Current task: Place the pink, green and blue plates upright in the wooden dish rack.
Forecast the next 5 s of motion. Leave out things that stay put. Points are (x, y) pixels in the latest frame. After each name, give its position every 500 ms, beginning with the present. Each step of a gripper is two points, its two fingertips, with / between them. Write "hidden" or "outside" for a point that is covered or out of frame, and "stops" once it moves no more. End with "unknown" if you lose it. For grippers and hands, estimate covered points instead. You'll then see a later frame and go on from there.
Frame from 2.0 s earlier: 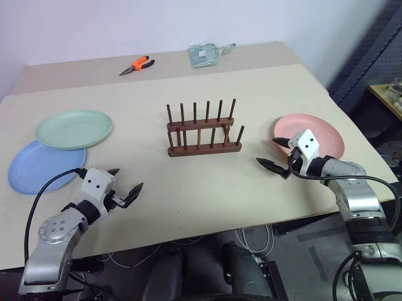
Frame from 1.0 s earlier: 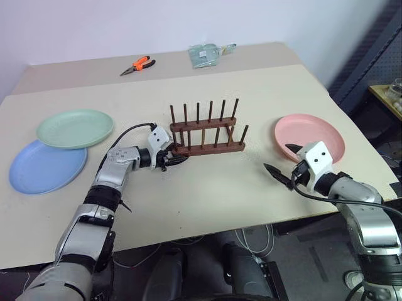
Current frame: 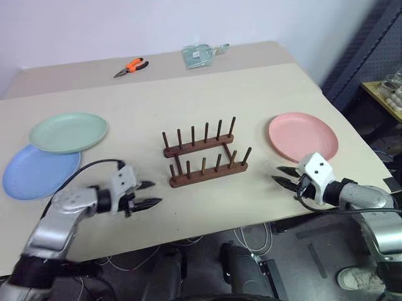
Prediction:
wooden dish rack: (205, 156) (212, 143) (205, 130) stops
pink plate: (303, 138) (310, 141) (310, 141) (302, 111) (295, 80) (238, 68) (236, 105) stops
green plate: (68, 132) (80, 129) (77, 130) (76, 130) (75, 130) (75, 130) (75, 130) (75, 130) (82, 125) (106, 121) (116, 124)
blue plate: (41, 171) (52, 164) (50, 166) (49, 166) (47, 167) (47, 167) (47, 167) (47, 167) (50, 163) (48, 159) (48, 159)
left gripper: (156, 184)/(163, 199) (193, 170)/(198, 175) (177, 153)/(182, 157) (185, 158)/(190, 162) (193, 164)/(199, 168) (188, 157)/(193, 162) (182, 154)/(195, 164) (30, 135)/(45, 132) (55, 141)/(59, 137) (76, 132)/(74, 125) (87, 134)/(83, 128)
right gripper: (271, 176)/(276, 167) (239, 161)/(242, 159) (242, 151)/(249, 145) (259, 123)/(268, 119) (276, 95)/(286, 92) (237, 63)/(242, 63) (244, 73)/(246, 71) (205, 100)/(223, 58) (188, 125)/(204, 86) (193, 119)/(212, 79) (188, 120)/(207, 80)

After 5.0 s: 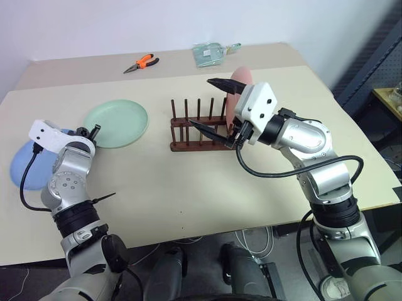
green plate: (116, 124) (114, 122) (119, 124) (133, 78) (160, 65) (163, 72) (188, 53) (203, 67) (212, 79) (210, 104) (209, 105)
blue plate: (48, 159) (47, 161) (48, 159) (47, 160) (45, 162) stops
left gripper: (87, 134)/(83, 128) (114, 136)/(116, 129) (106, 144)/(105, 139) (106, 103)/(103, 97) (120, 85)/(121, 80) (102, 73)/(108, 65) (93, 127)/(124, 130) (135, 141)/(161, 150) (153, 148)/(178, 159) (155, 148)/(180, 160) (112, 153)/(132, 157)
right gripper: (188, 120)/(207, 80) (192, 127)/(208, 88) (193, 128)/(209, 89) (185, 139)/(194, 98) (173, 120)/(172, 97) (173, 111)/(171, 107) (183, 77)/(190, 77) (196, 81)/(202, 81) (202, 85)/(214, 84) (196, 102)/(221, 94) (186, 101)/(207, 69)

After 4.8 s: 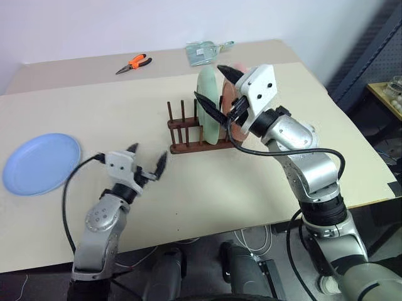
blue plate: (41, 164) (44, 162) (66, 119) (109, 72) (138, 65) (148, 65) (158, 65) (168, 80) (175, 100) (178, 108) (178, 108)
left gripper: (138, 143)/(167, 150) (73, 169)/(80, 166) (51, 143)/(49, 136) (81, 102)/(79, 96) (107, 103)/(110, 100) (116, 126)/(128, 128) (125, 149)/(147, 157) (134, 159)/(159, 170) (139, 159)/(164, 169) (132, 158)/(157, 168) (122, 159)/(148, 167)
right gripper: (193, 92)/(217, 65) (174, 114)/(192, 76) (167, 128)/(179, 84) (154, 127)/(157, 91) (147, 114)/(147, 98) (152, 102)/(157, 91) (157, 89)/(167, 85) (164, 89)/(175, 87) (163, 88)/(178, 82) (224, 71)/(246, 56) (283, 92)/(306, 75)

